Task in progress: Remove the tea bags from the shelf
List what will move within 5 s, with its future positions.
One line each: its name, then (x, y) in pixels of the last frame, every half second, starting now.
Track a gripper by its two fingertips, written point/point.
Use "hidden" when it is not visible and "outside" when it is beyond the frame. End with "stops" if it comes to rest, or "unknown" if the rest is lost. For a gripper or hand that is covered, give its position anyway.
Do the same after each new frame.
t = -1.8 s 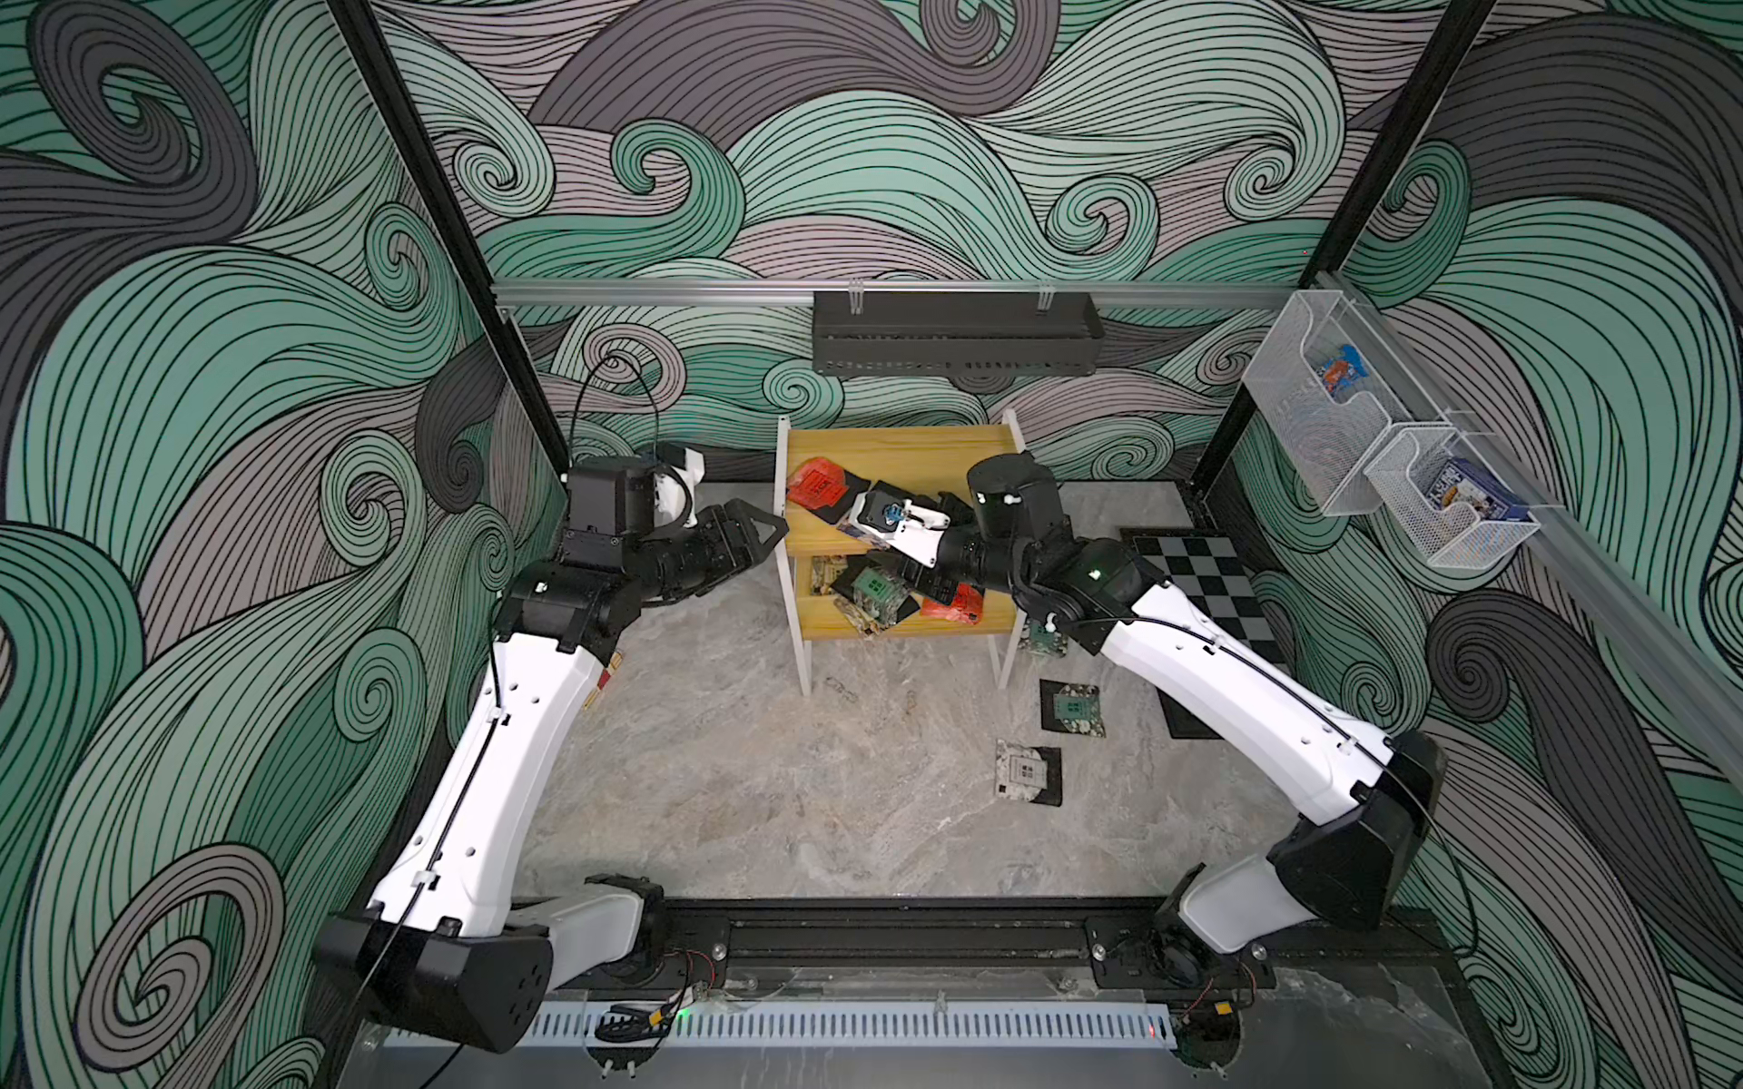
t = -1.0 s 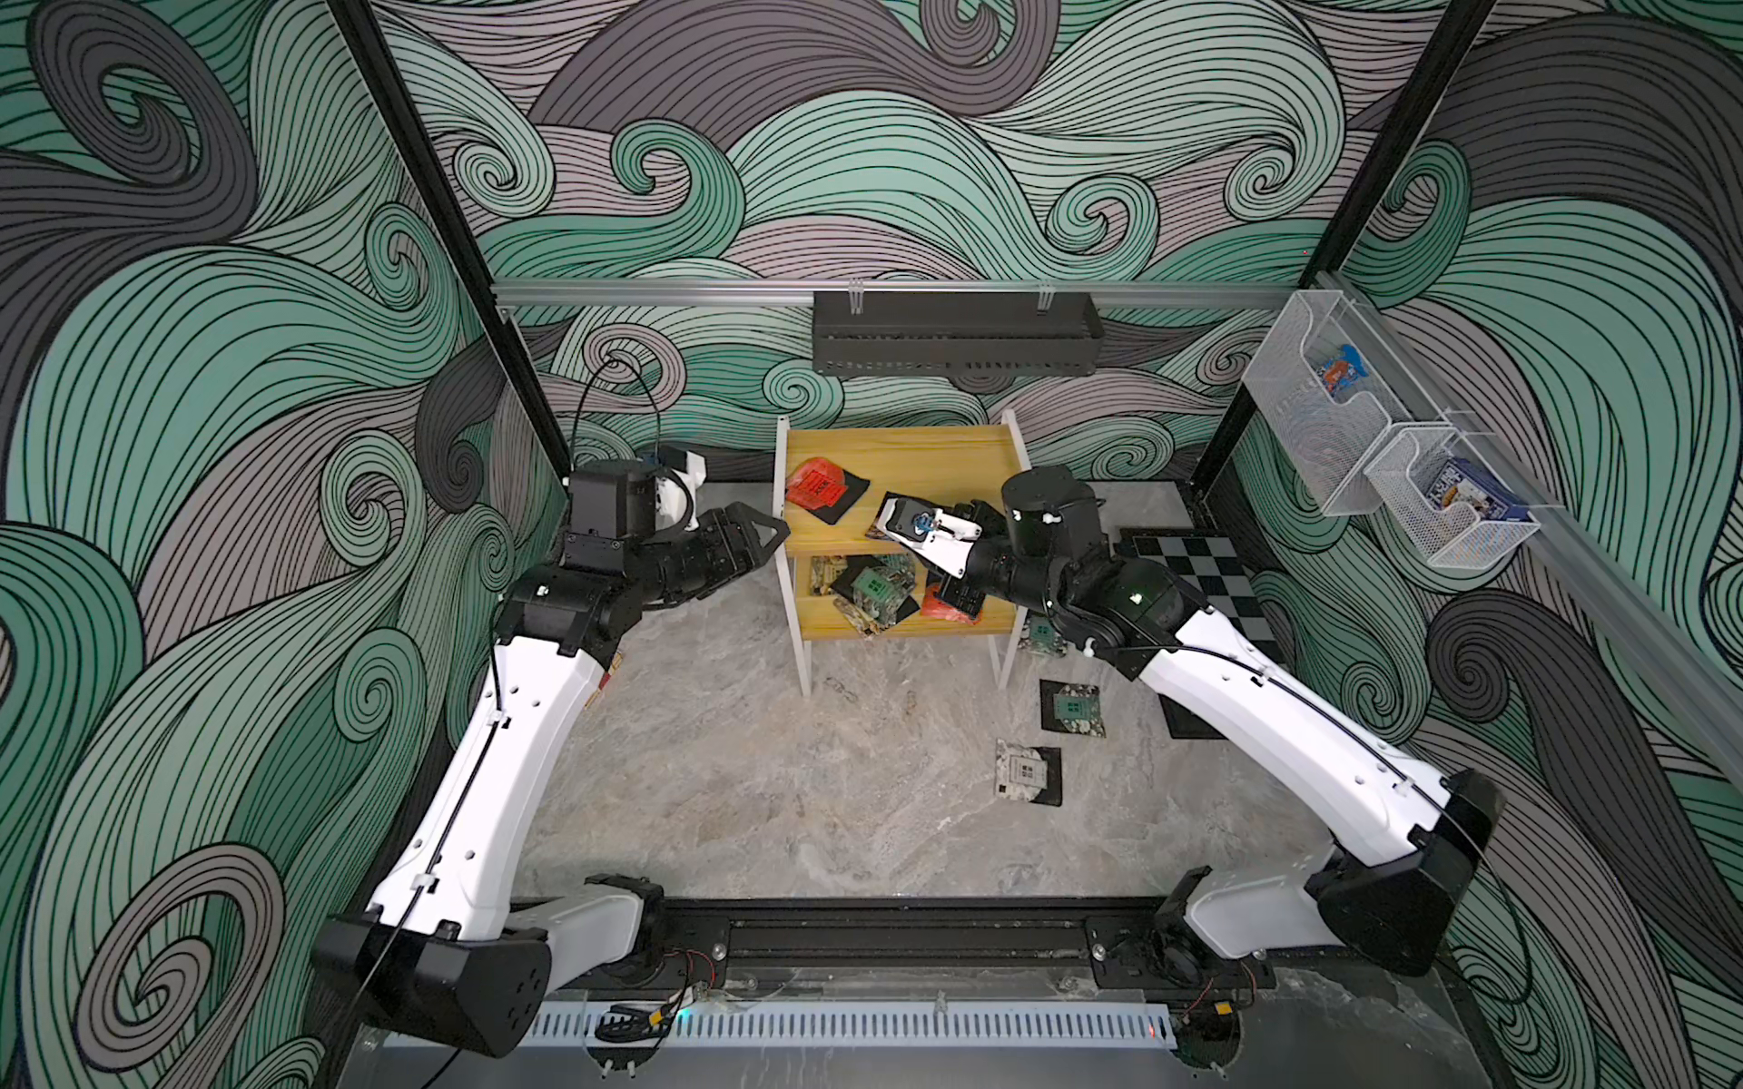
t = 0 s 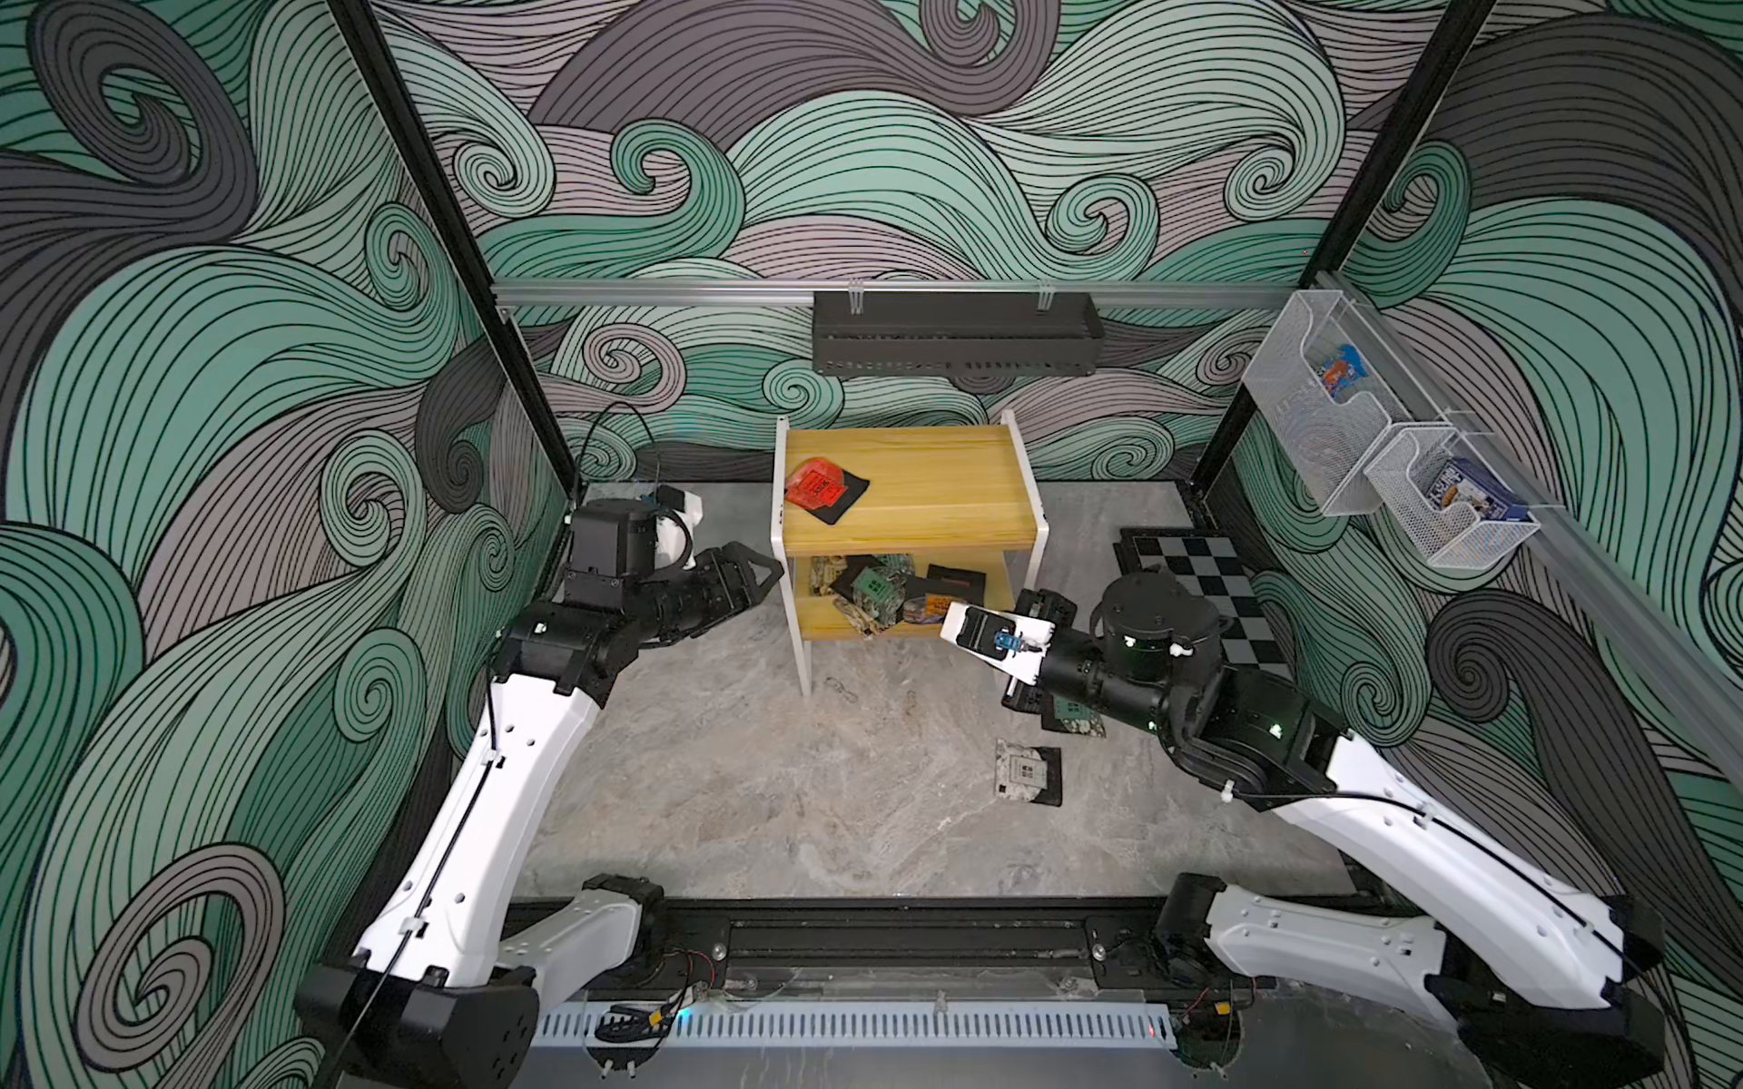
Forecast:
orange-label tea bag: (953, 594) (953, 682) (956, 721) (948, 750) (941, 765) stops
robot's left gripper: (745, 588)/(780, 568) (746, 653)/(782, 633) (749, 663)/(784, 644) (748, 663)/(784, 644) (748, 663)/(784, 644) (748, 667)/(783, 648) (748, 662)/(783, 643) (745, 616)/(780, 596) (743, 575)/(778, 555) (743, 550)/(779, 528) (749, 521)/(785, 500)
robot's right gripper: (948, 619)/(949, 618) (963, 695)/(963, 693) (958, 729)/(959, 728) (946, 746)/(948, 744) (932, 765)/(936, 760) (921, 792)/(934, 773) (910, 782)/(927, 749) (892, 740)/(917, 690) (884, 639)/(919, 585) (867, 517)/(901, 489) (854, 473)/(871, 469)

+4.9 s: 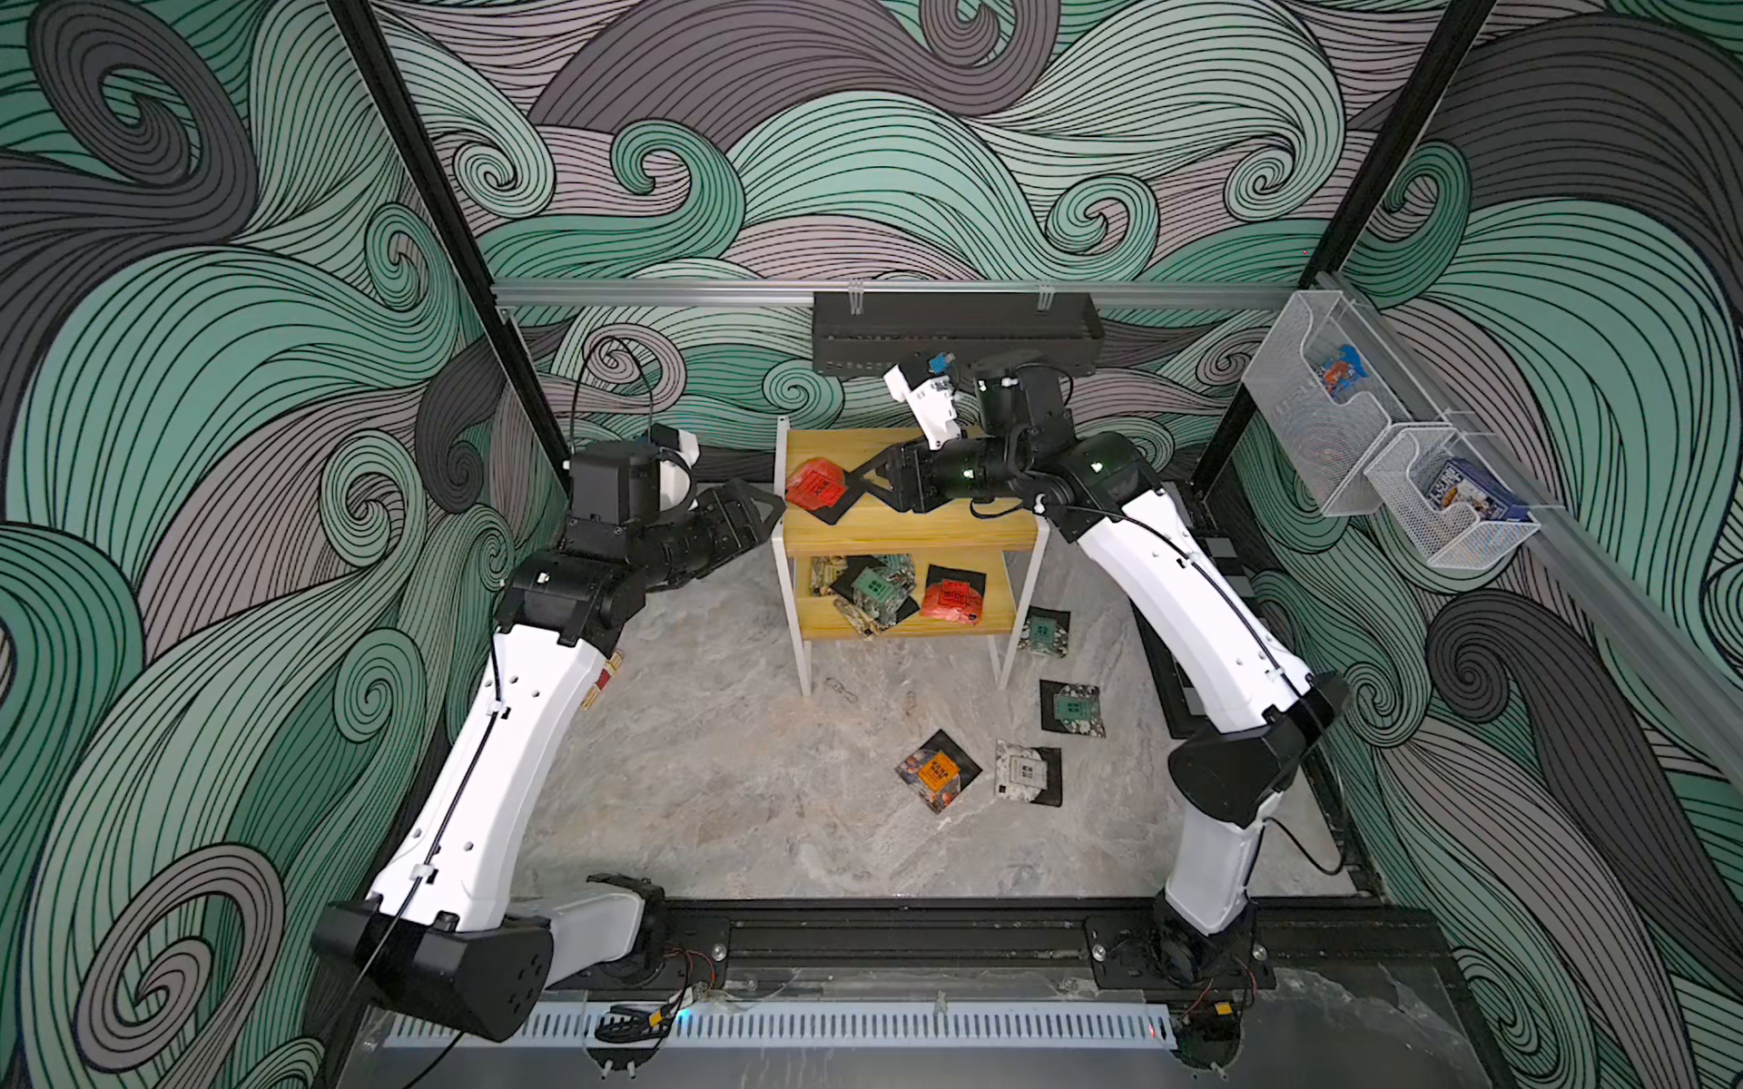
red-label tea bag: (825, 490) (825, 490) (827, 488) (846, 483) (851, 482) (848, 482) (848, 489) (858, 514) (854, 528) (862, 553) (875, 618)
robot's left gripper: (745, 526)/(782, 505) (752, 510)/(787, 488) (751, 499)/(782, 480) (755, 500)/(786, 480) (754, 503)/(786, 483) (744, 505)/(777, 485) (743, 517)/(777, 498) (741, 525)/(774, 506) (741, 529)/(774, 510) (736, 535)/(770, 515) (714, 567)/(750, 546)
robot's right gripper: (856, 476)/(878, 469) (849, 477)/(862, 476) (849, 479)/(861, 478) (872, 480)/(891, 474) (848, 493)/(882, 470) (834, 504)/(870, 470) (828, 527)/(863, 490) (848, 566)/(878, 520) (859, 555)/(871, 531) (877, 567)/(880, 561) (909, 627)/(911, 621)

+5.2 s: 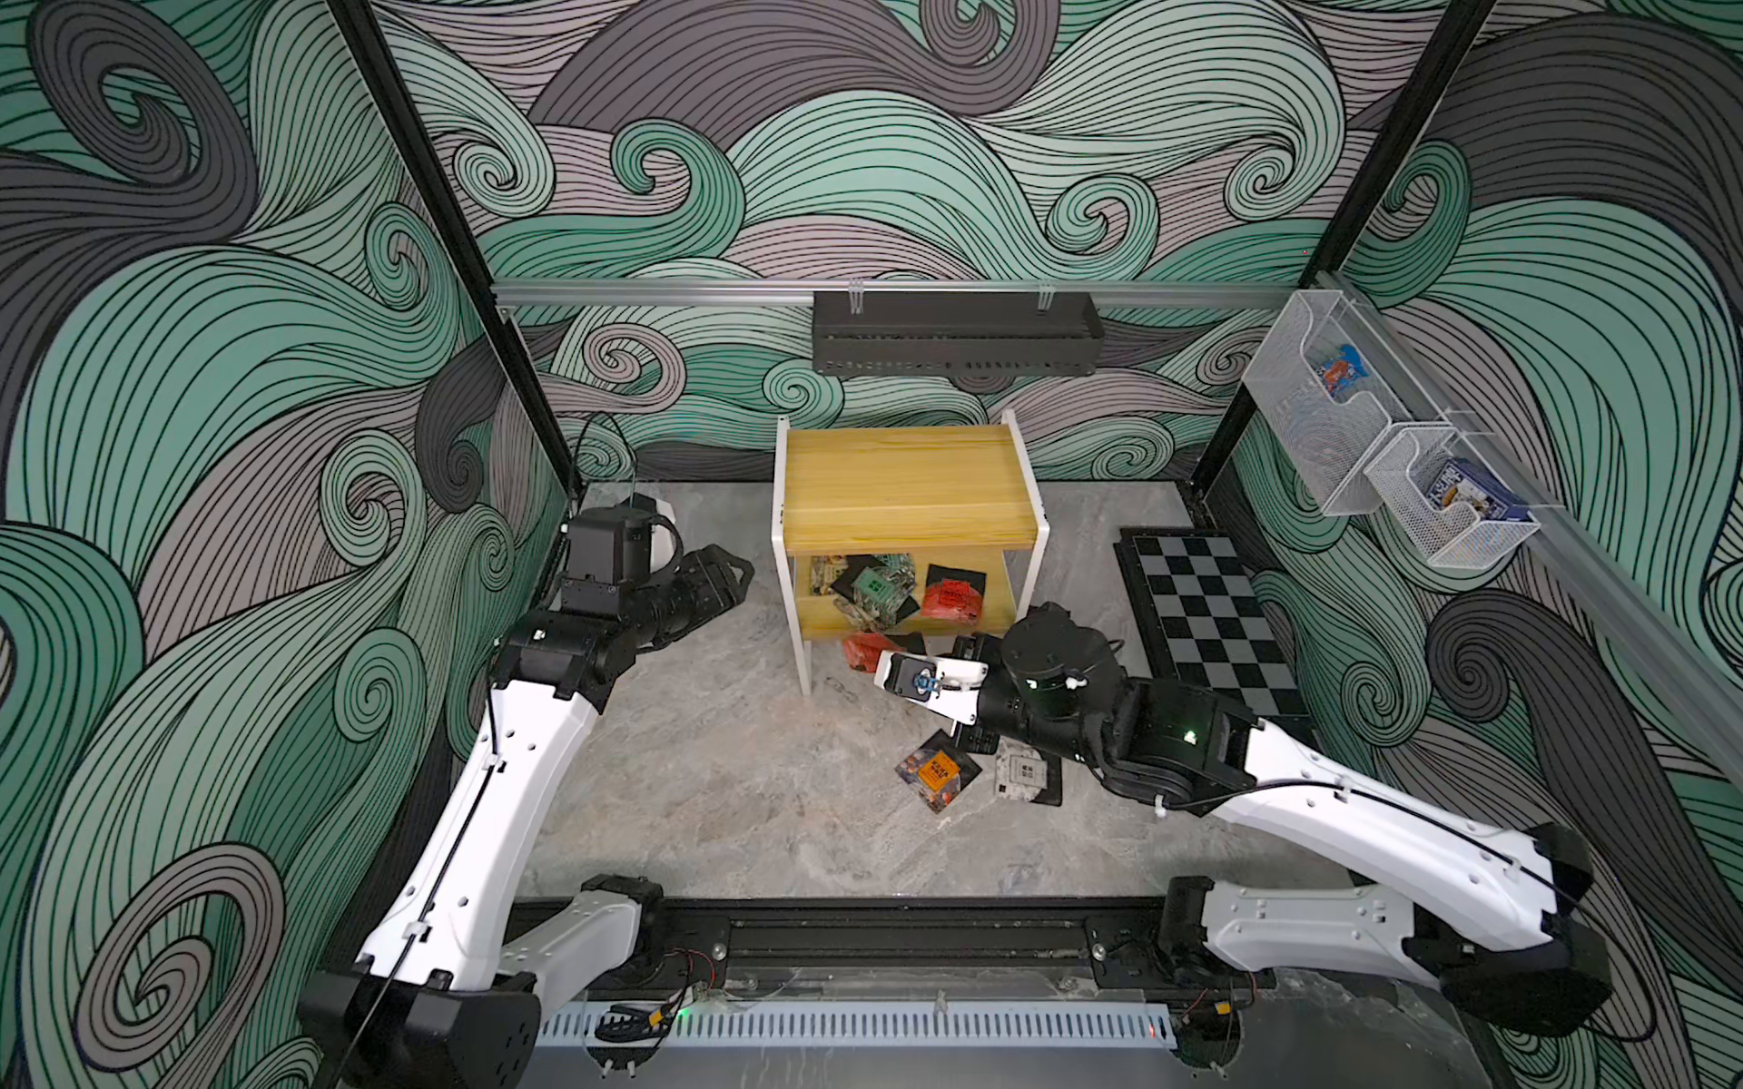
red-label tea bag: (880, 653) (871, 721) (856, 752) (846, 764) stops
robot's left gripper: (715, 590)/(750, 568) (711, 637)/(745, 615) (711, 643)/(746, 621) (711, 644)/(746, 622) (712, 644)/(746, 622) (714, 644)/(749, 622) (729, 635)/(762, 614) (742, 614)/(775, 589) (773, 581)/(802, 551) (794, 585)/(822, 555) (801, 592)/(828, 567)
robot's right gripper: (906, 670)/(907, 664) (892, 734)/(893, 729) (866, 758)/(867, 752) (860, 781)/(862, 772) (853, 800)/(858, 773) (861, 774)/(872, 737) (922, 685)/(945, 648) (1007, 628)/(1036, 608) (1060, 607)/(1093, 605) (1066, 619)/(1099, 628) (1065, 626)/(1097, 637)

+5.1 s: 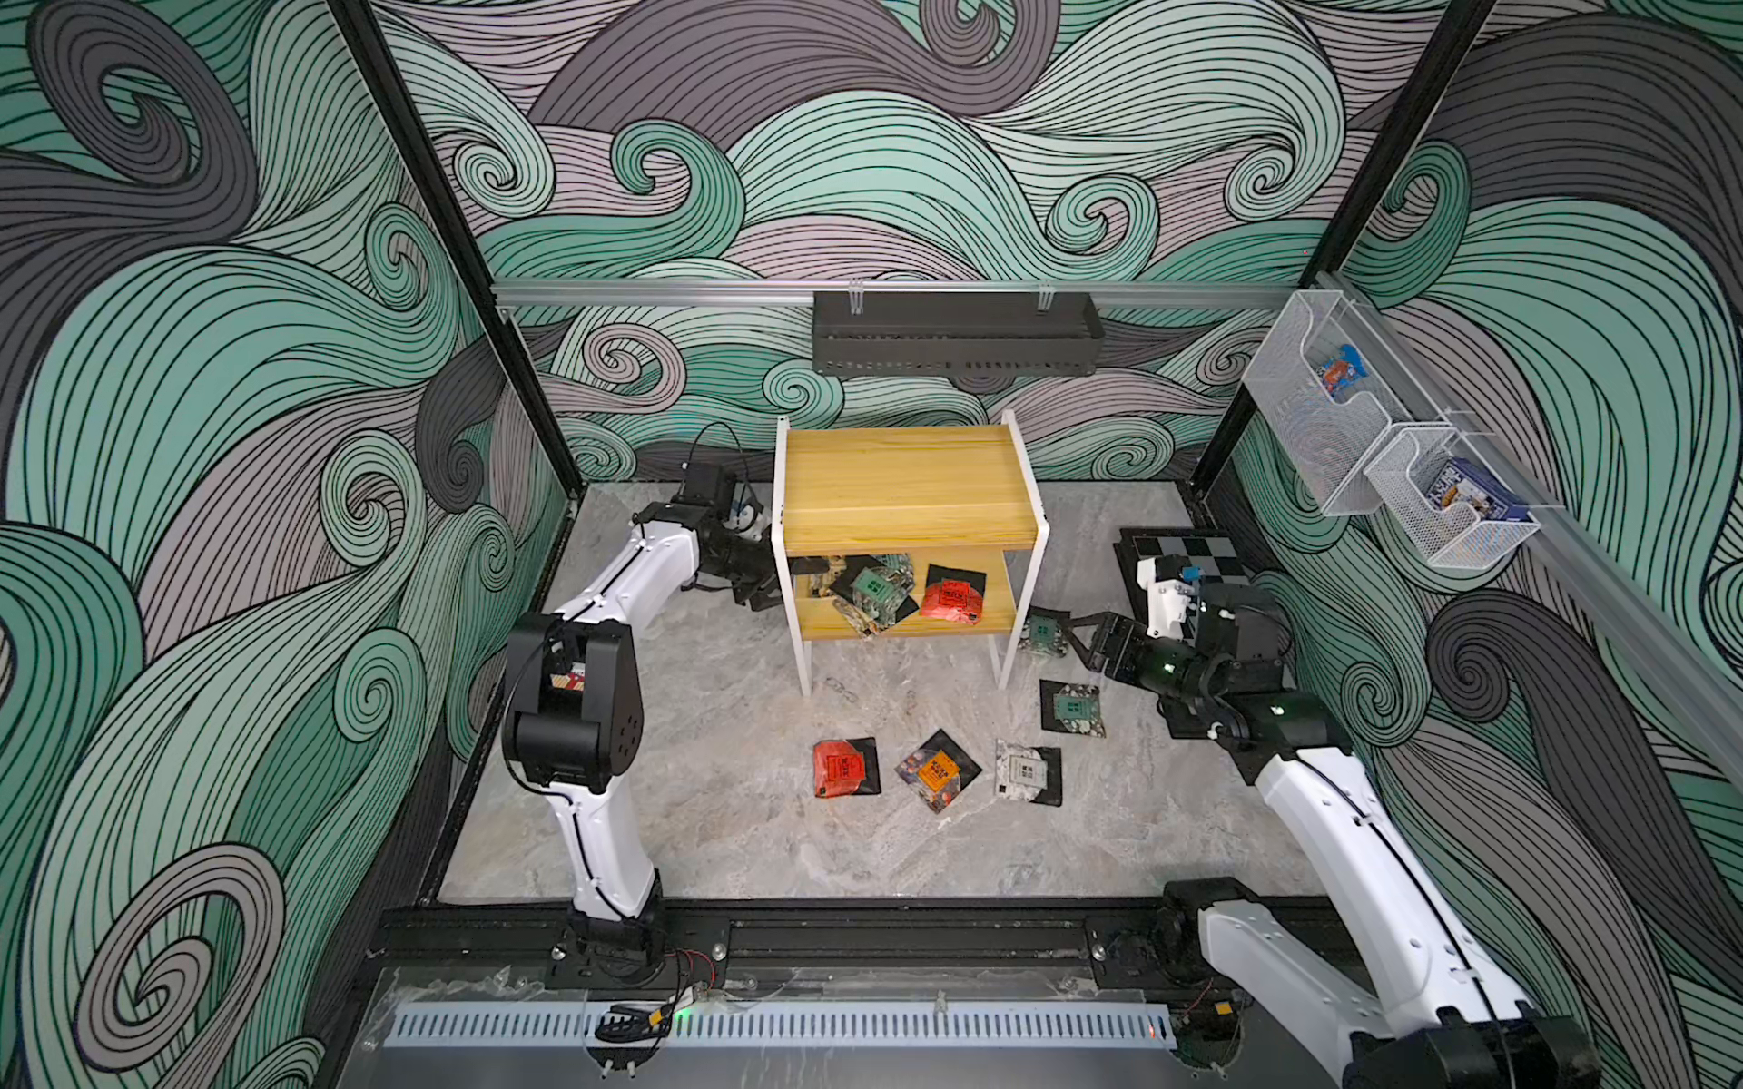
yellow-label tea bag: (836, 574) (820, 574) (812, 577) (807, 576) (804, 575) (800, 570) (789, 562) (767, 551) (747, 567) (739, 640) (753, 721)
robot's left gripper: (801, 593)/(827, 569) (788, 588)/(811, 569) (785, 578)/(794, 571) (786, 566)/(786, 566) (784, 561)/(785, 561) (786, 554)/(786, 554) (784, 547)/(784, 547) (757, 538)/(757, 538) (717, 544)/(718, 544) (715, 634)/(715, 634) (730, 712)/(730, 712)

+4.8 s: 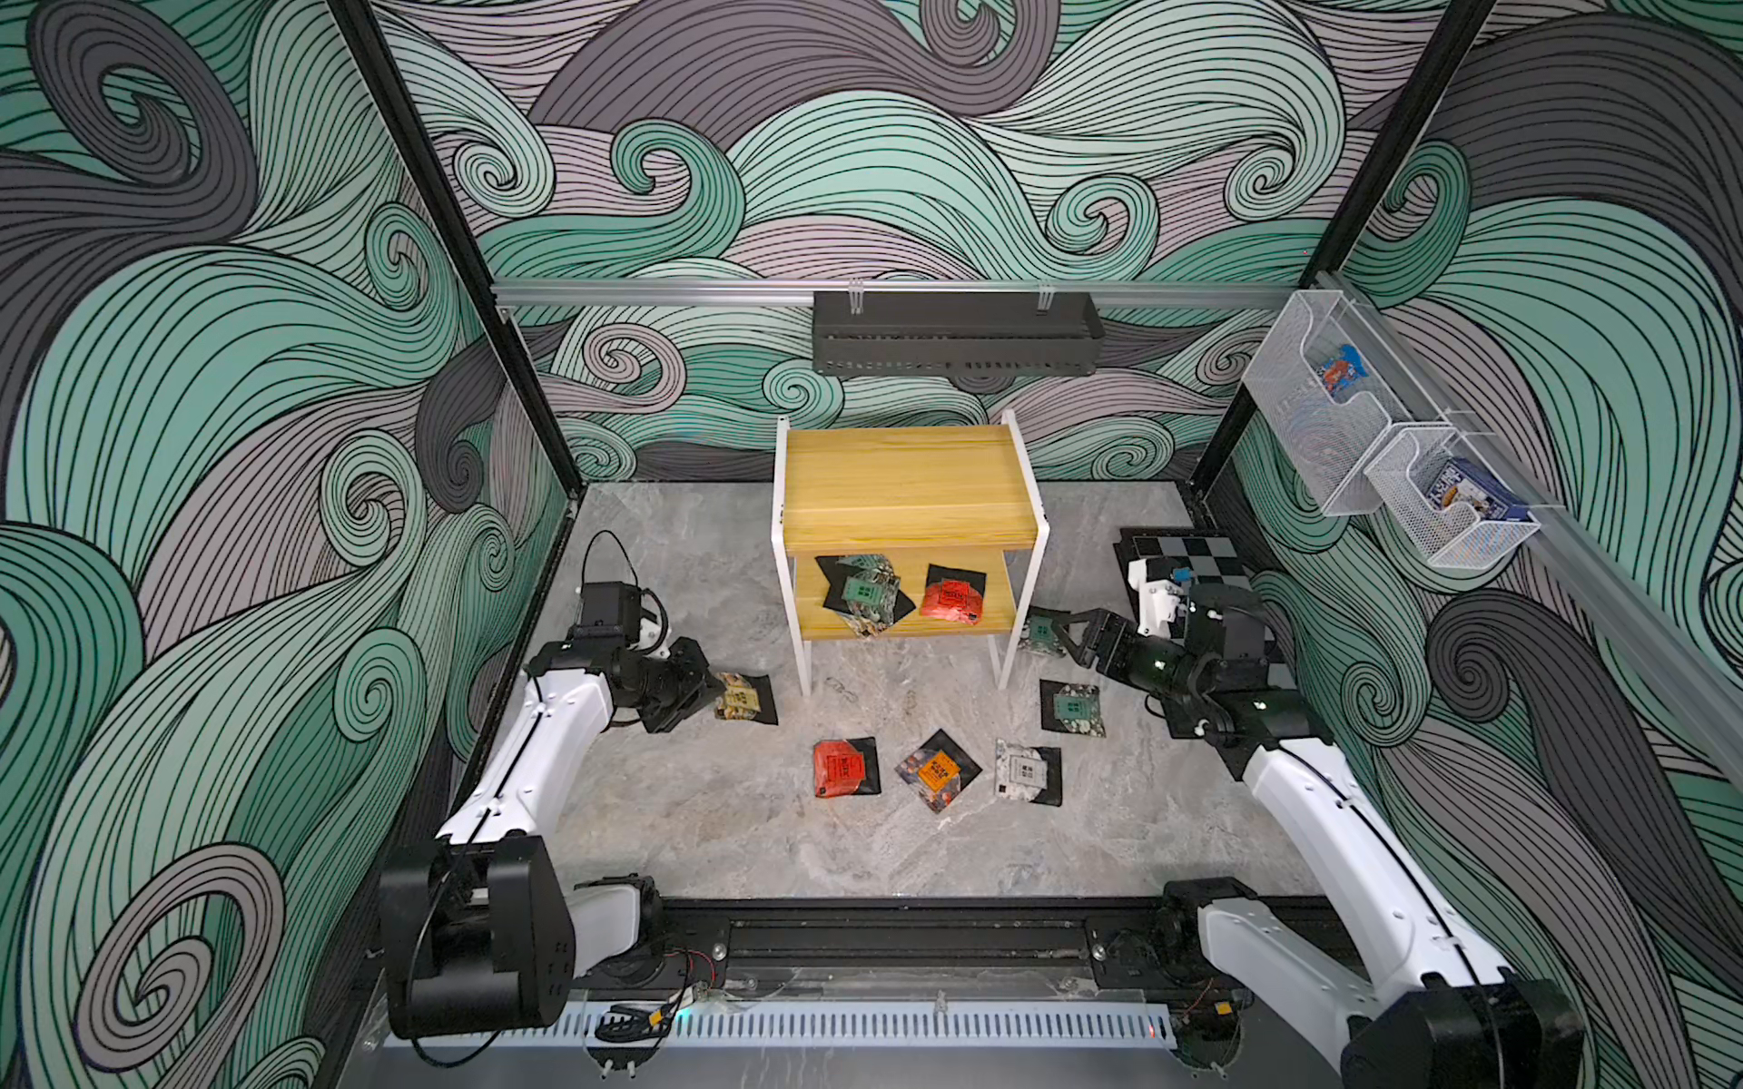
yellow-label tea bag: (744, 697) (768, 757) stops
green-label tea bag: (858, 585) (858, 585) (858, 585) (858, 585) (858, 585) (858, 585) (858, 585) (858, 585) (855, 581) (832, 568) (828, 566)
robot's left gripper: (723, 688)/(723, 688) (747, 743)/(747, 743) (732, 763)/(746, 751) (718, 724)/(744, 703) (722, 646)/(752, 622) (749, 597)/(779, 564) (782, 579)/(806, 547) (809, 573)/(832, 546) (809, 575)/(827, 556) (784, 569)/(801, 552) (782, 566)/(804, 545)

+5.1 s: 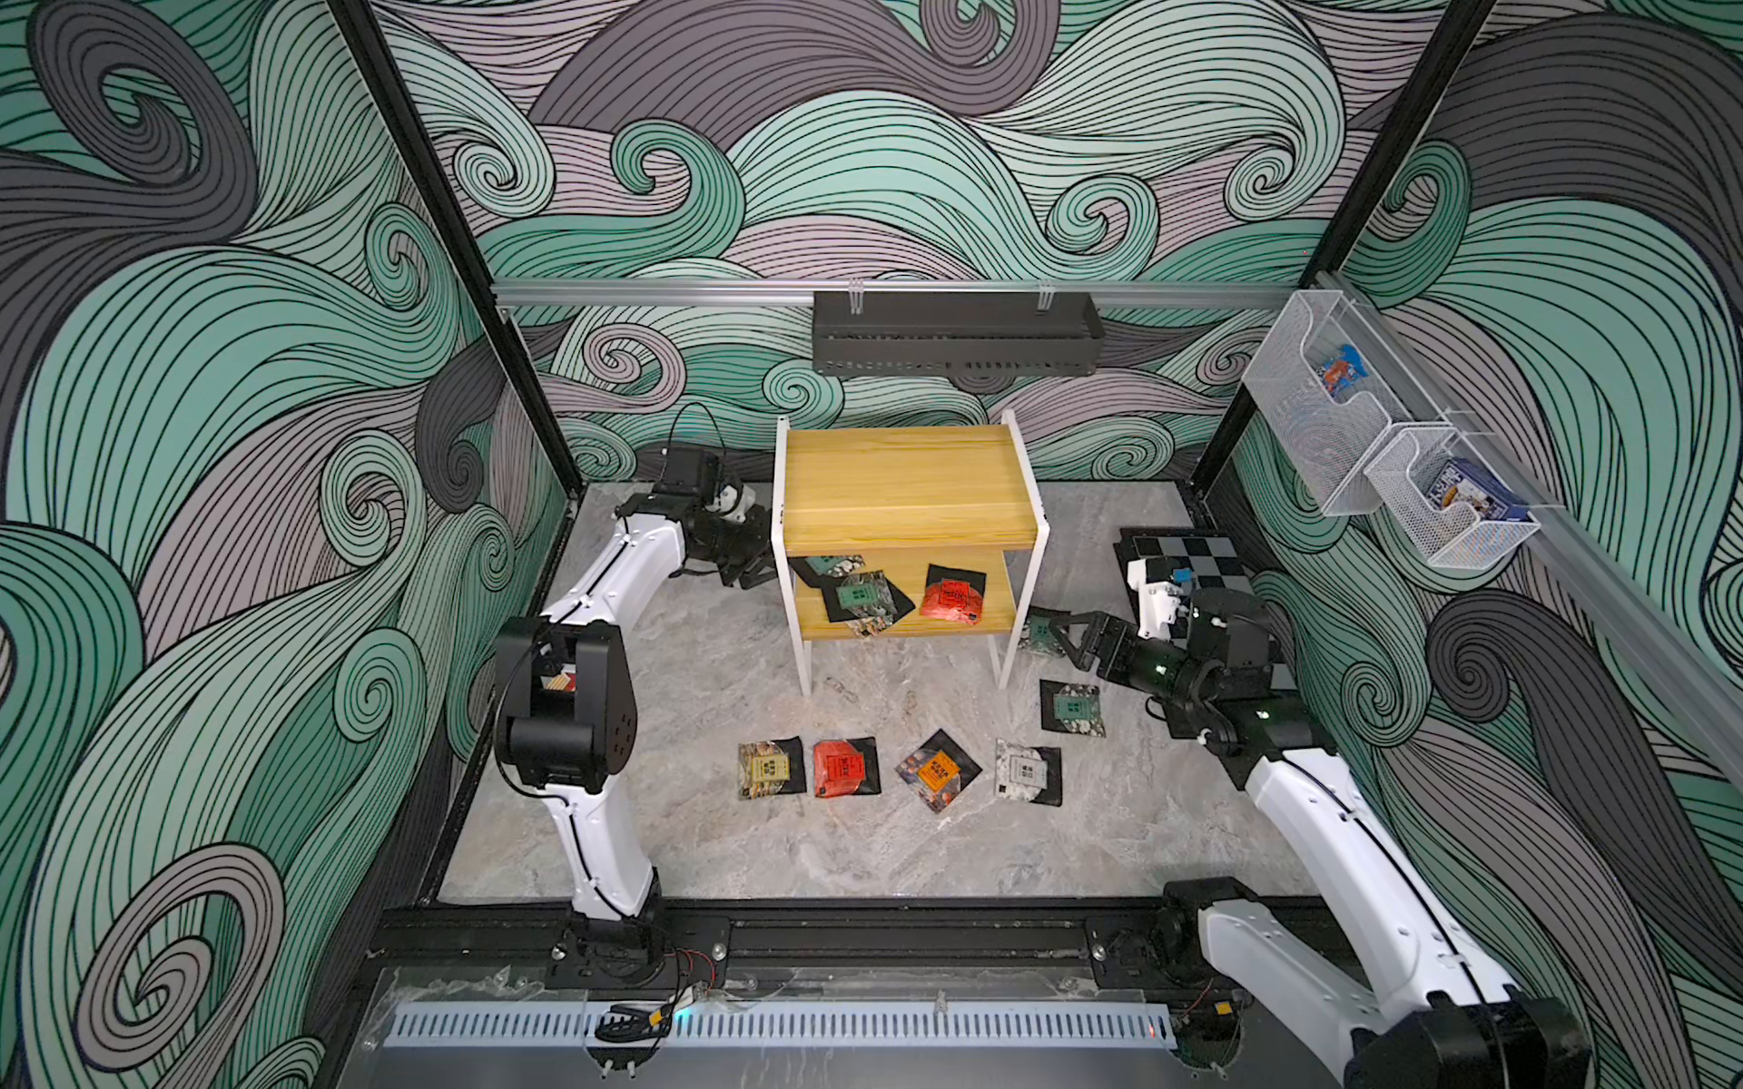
green-label tea bag: (828, 566) (821, 567) (792, 568) (740, 575) (694, 621) (684, 708) (689, 751) (690, 758) stops
robot's left gripper: (787, 568)/(809, 547) (797, 569)/(805, 561) (773, 565)/(773, 565) (724, 568)/(724, 568) (683, 611)/(684, 611) (671, 697)/(671, 697) (673, 745)/(673, 745) (653, 776)/(669, 755) (645, 765)/(668, 736) (677, 690)/(702, 662) (713, 644)/(737, 620)

